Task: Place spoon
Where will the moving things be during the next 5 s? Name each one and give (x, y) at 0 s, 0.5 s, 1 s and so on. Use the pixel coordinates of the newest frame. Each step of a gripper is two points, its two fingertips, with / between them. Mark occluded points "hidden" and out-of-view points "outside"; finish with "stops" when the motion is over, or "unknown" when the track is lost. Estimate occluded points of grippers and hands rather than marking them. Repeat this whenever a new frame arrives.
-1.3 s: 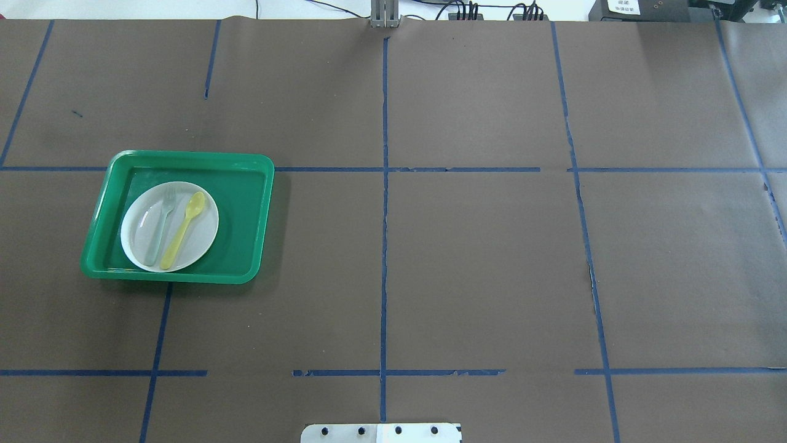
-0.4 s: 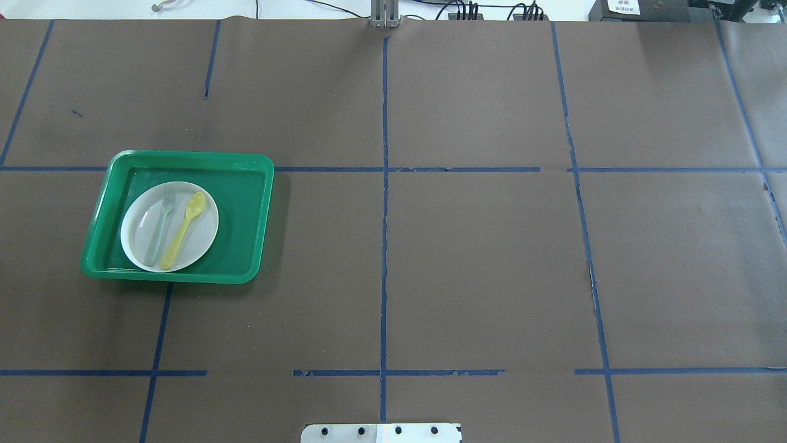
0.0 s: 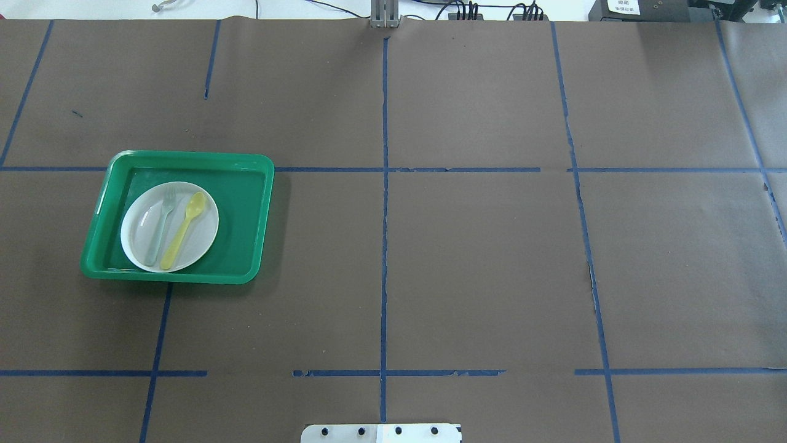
robot's left gripper: outside (65, 177)/(106, 179) (142, 185)/(176, 187) (163, 195)/(194, 196) (173, 208)/(202, 210) (178, 217)/(206, 221) (175, 219)/(203, 223) (176, 217)/(199, 221) (179, 219)/(193, 222) (182, 220)/(189, 221) (185, 213)/(191, 215)

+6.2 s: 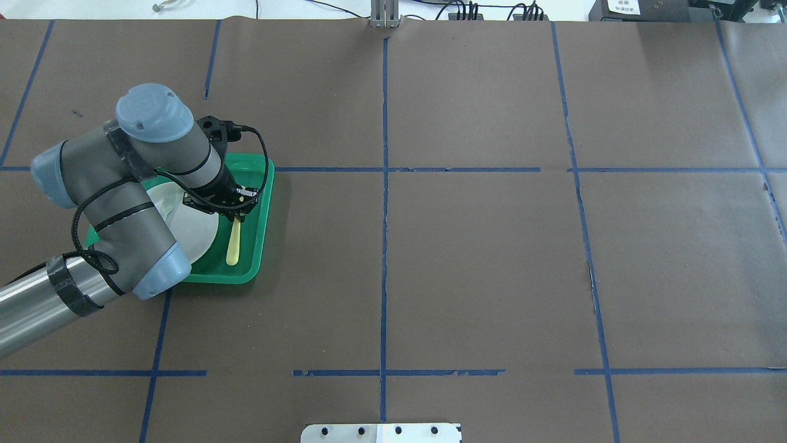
robot's left gripper: (232, 218)/(239, 218) (232, 219)/(239, 219) (221, 212)/(244, 212) (191, 162)/(221, 161) (124, 131)/(157, 132) (94, 137)/(126, 137) (92, 145)/(123, 145) stops

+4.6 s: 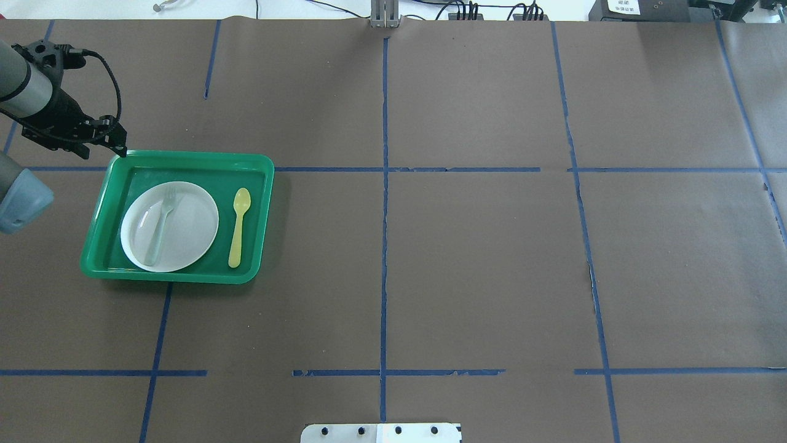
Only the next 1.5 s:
robot's left gripper: (87, 152)/(122, 152) (90, 149)/(125, 149) (88, 148)/(127, 148) (61, 142)/(110, 145)

